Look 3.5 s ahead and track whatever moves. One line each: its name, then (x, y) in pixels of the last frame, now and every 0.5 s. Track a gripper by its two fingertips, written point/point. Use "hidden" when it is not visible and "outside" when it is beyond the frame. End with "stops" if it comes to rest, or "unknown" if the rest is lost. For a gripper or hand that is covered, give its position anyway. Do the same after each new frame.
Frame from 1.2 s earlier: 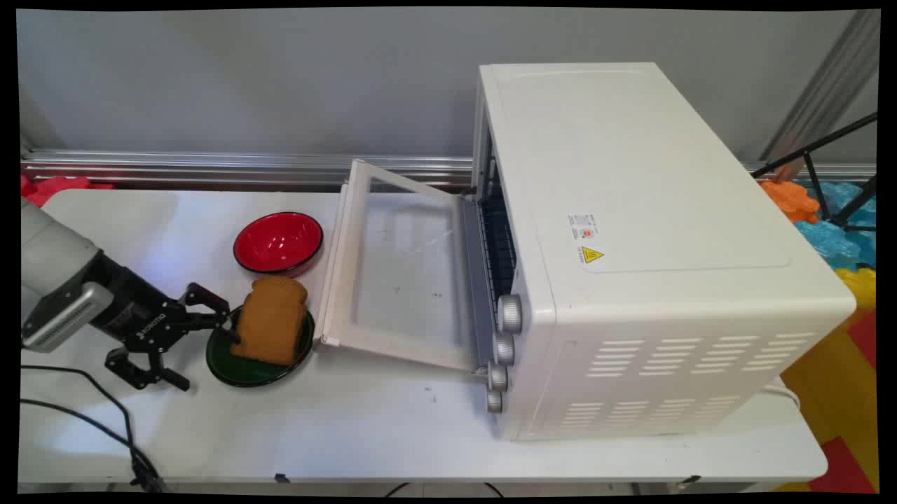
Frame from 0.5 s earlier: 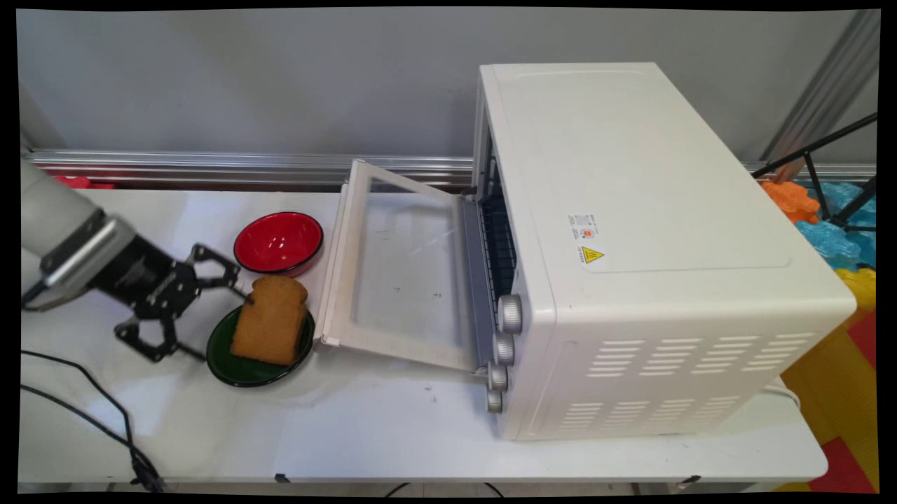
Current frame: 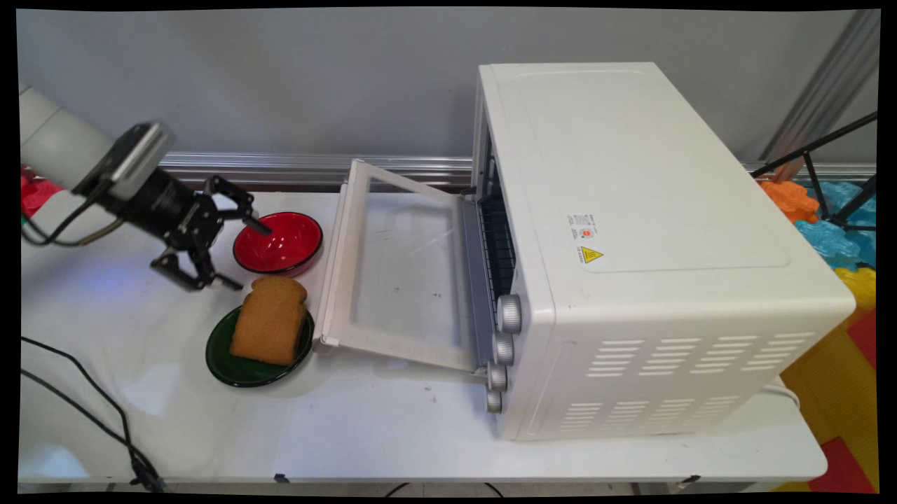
white oven door with glass window: (402, 266) (402, 266) (402, 266) (402, 266) (402, 266) (404, 263) (411, 250) (427, 234)
black robot gripper: (269, 232)/(241, 288) (278, 211)/(265, 254) (288, 232)/(284, 247) (304, 247)/(302, 254) (323, 260)/(320, 267) (341, 252)/(338, 259) (356, 235)/(353, 242) (387, 211)/(384, 219)

